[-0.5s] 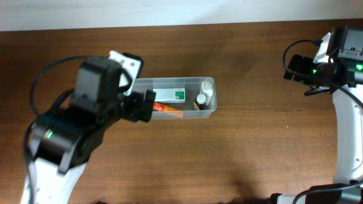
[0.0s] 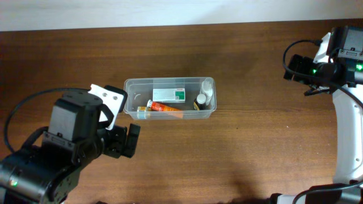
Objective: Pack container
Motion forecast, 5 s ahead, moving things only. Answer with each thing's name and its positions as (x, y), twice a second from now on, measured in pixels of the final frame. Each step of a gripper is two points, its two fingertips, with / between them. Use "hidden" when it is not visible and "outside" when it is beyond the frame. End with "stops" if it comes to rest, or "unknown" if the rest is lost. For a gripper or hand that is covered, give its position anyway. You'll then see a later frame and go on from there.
robot's left gripper: (101, 116)/(138, 128) (89, 103)/(126, 107) (89, 111)/(124, 116) (95, 118)/(128, 123) (99, 126)/(130, 130) stops
robot's right gripper: (287, 70)/(316, 80) (287, 70)/(316, 80) (287, 70)/(316, 80) (287, 70)/(316, 80) (287, 70)/(316, 80) (287, 70)/(316, 80) (287, 70)/(316, 80) (284, 70)/(313, 79) (246, 77)/(281, 74) (263, 76)/(300, 70) (260, 99)/(293, 95)

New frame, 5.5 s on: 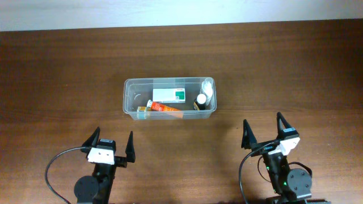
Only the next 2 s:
robot's right gripper: (247, 120)/(275, 114) (243, 128)/(270, 122) stops

